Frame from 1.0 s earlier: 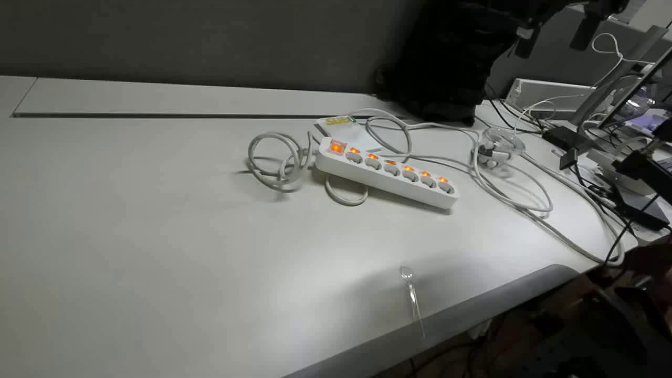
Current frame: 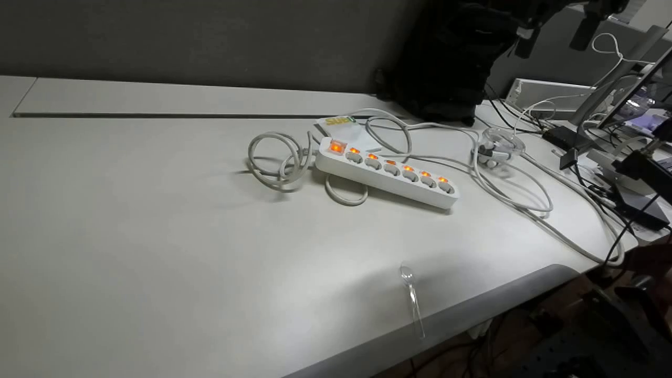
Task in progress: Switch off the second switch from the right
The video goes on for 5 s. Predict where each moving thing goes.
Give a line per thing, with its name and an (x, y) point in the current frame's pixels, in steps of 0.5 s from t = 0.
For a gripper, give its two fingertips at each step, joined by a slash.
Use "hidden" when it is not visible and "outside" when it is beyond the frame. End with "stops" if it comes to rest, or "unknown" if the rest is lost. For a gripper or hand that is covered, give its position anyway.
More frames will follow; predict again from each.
black two-finger robot gripper: (522, 56)/(578, 48) (502, 67)/(554, 61) (470, 97)/(497, 106) (455, 132)/(461, 134) (453, 142)/(457, 143) (450, 150)/(454, 151) (436, 168)/(439, 168) (431, 171)/(434, 171) (426, 174)/(430, 175) stops

